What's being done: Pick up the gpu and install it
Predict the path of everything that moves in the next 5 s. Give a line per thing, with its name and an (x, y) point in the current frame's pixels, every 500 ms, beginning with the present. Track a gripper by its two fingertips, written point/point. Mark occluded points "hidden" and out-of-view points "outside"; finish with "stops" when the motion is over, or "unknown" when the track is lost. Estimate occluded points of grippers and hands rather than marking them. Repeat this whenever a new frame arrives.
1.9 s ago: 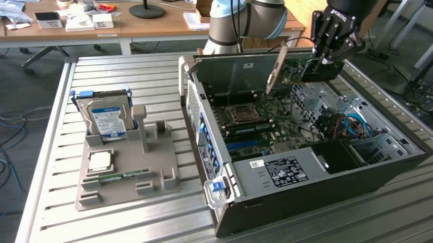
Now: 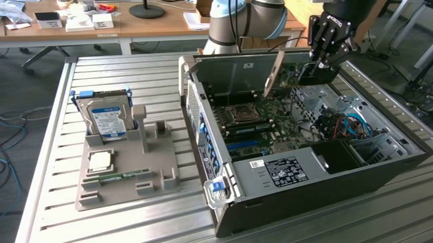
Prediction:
graphics card: (302, 73) (302, 74) (301, 76) (300, 77) (299, 79) (298, 81) (295, 83) (293, 86) (291, 88) (289, 90) (287, 93)
gripper: (311, 68)/(314, 73) (310, 70)/(314, 74) (310, 70)/(313, 75) (308, 73)/(312, 78) (306, 74)/(310, 79) (305, 75)/(309, 80) (303, 78)/(306, 83) (300, 81)/(304, 86) (300, 82)/(303, 87) (297, 85)/(300, 90) (295, 88)/(298, 93)

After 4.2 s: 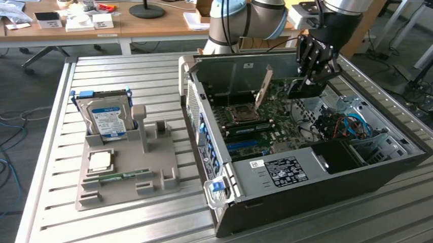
graphics card: (290, 88) (288, 92) (286, 95) (285, 95) (282, 95) (279, 97) (277, 99) stops
gripper: (299, 83)/(302, 88) (296, 86)/(299, 91) (294, 89)/(297, 94) (294, 89)/(297, 94) (290, 89)/(293, 94) (287, 92)/(290, 97) (285, 94)/(288, 99) stops

